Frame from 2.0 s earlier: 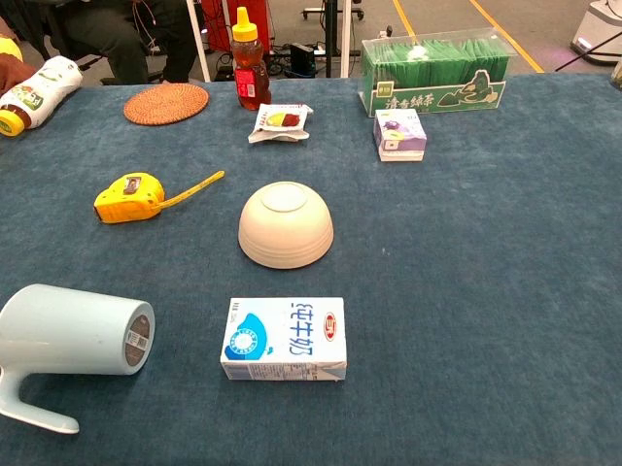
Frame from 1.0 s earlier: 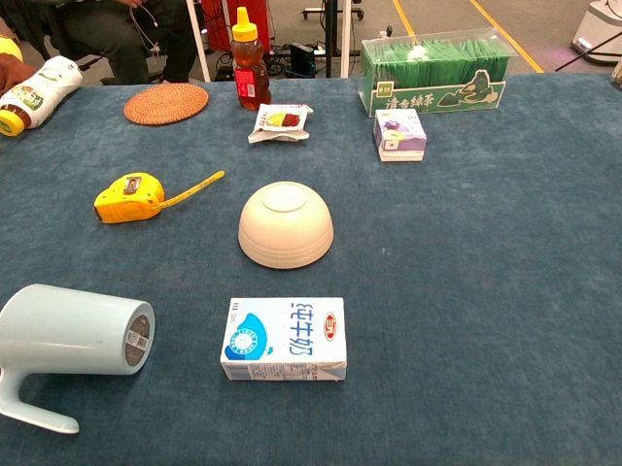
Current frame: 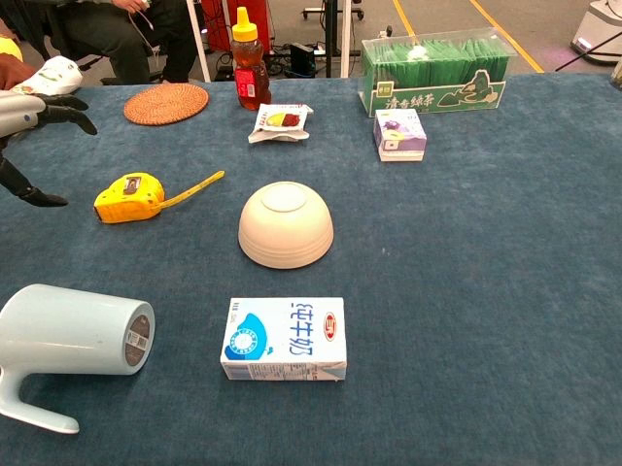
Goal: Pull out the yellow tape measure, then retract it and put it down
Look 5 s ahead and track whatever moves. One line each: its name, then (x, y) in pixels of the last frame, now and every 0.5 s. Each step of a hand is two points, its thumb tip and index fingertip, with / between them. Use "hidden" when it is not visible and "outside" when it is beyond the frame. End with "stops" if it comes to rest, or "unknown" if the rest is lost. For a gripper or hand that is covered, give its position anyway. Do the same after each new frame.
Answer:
yellow tape measure: (131, 198) (131, 198) (131, 198) (128, 197) (112, 189) (87, 188) (100, 190) (145, 189) (154, 188) stops
left robot hand: (66, 202)/(94, 132) (103, 213)/(122, 162) (112, 218)/(128, 172) (116, 218)/(130, 173) (97, 207)/(114, 164) (69, 204)/(93, 163) (75, 201)/(104, 157) (101, 193)/(140, 138) (96, 191)/(127, 131) (131, 192)/(150, 140) (152, 202)/(167, 156)

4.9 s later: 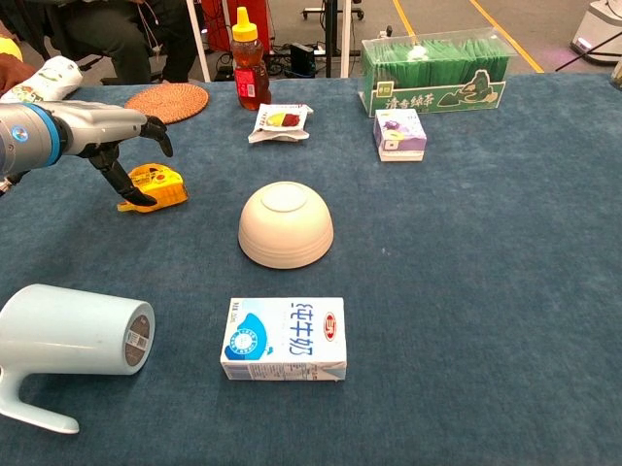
yellow tape measure: (154, 188) (154, 188) (151, 184) (153, 184) (154, 184) (154, 184) (155, 179) (150, 157) (158, 129) (195, 111) (241, 113)
left robot hand: (155, 202)/(170, 155) (144, 202)/(155, 156) (135, 195)/(146, 149) (141, 196)/(158, 149) (145, 200)/(166, 155) (150, 203)/(167, 161) (154, 198)/(169, 158) (147, 178)/(168, 136) (153, 151)/(181, 107) (190, 133)/(221, 85) (237, 134)/(264, 87)

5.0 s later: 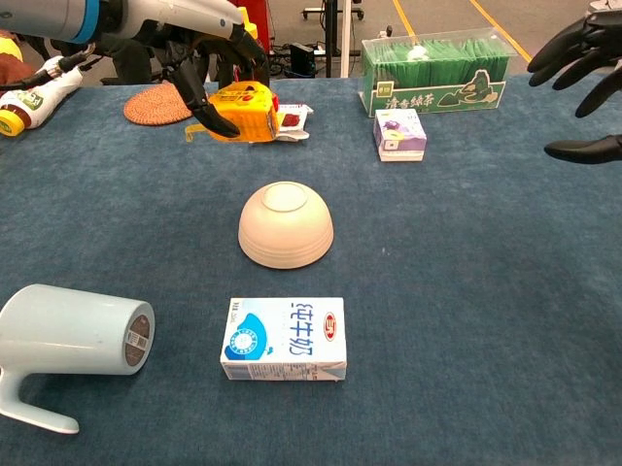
yellow tape measure: (241, 113) (312, 119) (352, 127) (384, 136) (401, 140) (403, 143) (399, 144) (392, 146) (384, 141) (377, 135) (374, 134)
left robot hand: (237, 134)/(264, 87) (307, 140)/(333, 93) (351, 147)/(367, 99) (385, 155)/(393, 108) (405, 159)/(409, 112) (407, 161)/(411, 114) (404, 161)/(403, 116) (397, 162)/(395, 117) (389, 157)/(387, 113) (382, 151)/(381, 108) (379, 150)/(378, 107)
right robot hand: (546, 149)/(529, 69) (482, 141)/(483, 41) (461, 144)/(475, 33) (439, 146)/(459, 31) (428, 149)/(448, 38) (423, 152)/(444, 46) (426, 149)/(450, 46) (433, 133)/(456, 46) (457, 111)/(449, 68) (464, 109)/(448, 94) (470, 106)/(460, 97)

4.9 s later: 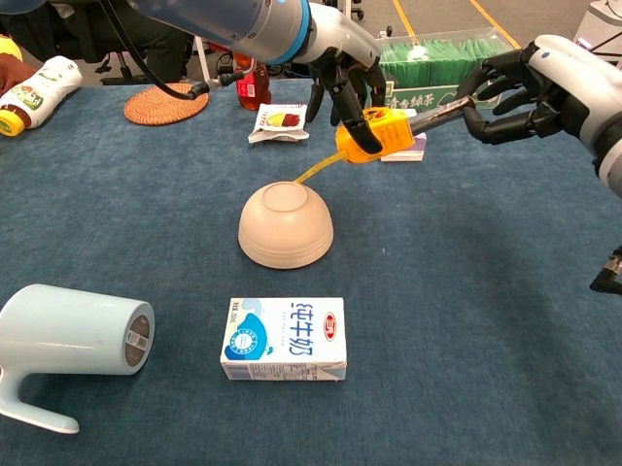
yellow tape measure: (374, 134) (375, 133) (367, 130) (328, 122) (261, 117) (202, 117) (155, 116) (171, 116) (223, 122) (261, 122) (223, 127)
left robot hand: (379, 150)/(378, 107) (380, 149)/(379, 106) (371, 147)/(372, 103) (331, 139)/(336, 96) (263, 135)/(275, 91) (202, 135)/(218, 91) (155, 135)/(174, 91) (172, 134)/(190, 92) (224, 140)/(239, 96) (263, 141)/(275, 96) (224, 146)/(239, 101)
right robot hand: (467, 107)/(459, 98) (478, 101)/(466, 95) (485, 102)/(475, 95) (509, 94)/(502, 87) (537, 93)/(528, 85) (560, 89)/(549, 82) (578, 86)/(567, 78) (571, 84)/(559, 75) (508, 96)/(494, 84) (457, 121)/(447, 83) (470, 130)/(466, 62)

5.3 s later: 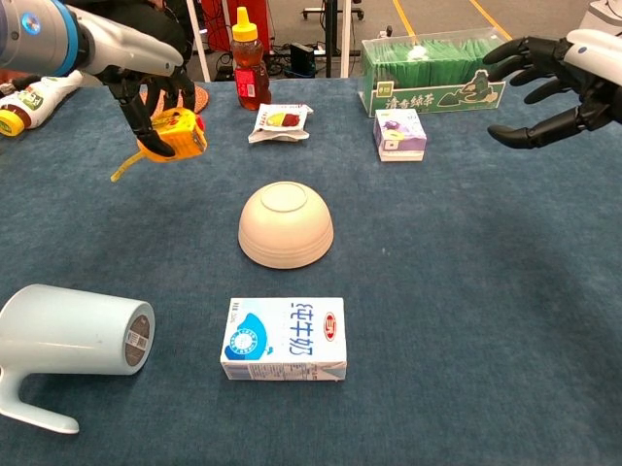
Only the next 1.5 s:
yellow tape measure: (173, 135) (169, 185) (174, 199) (174, 199)
left robot hand: (172, 154)/(190, 109) (147, 181)/(182, 125) (75, 138)/(94, 89) outside
right robot hand: (490, 129)/(484, 60) (502, 131)/(498, 62) (537, 138)/(530, 89) (595, 160)/(585, 121)

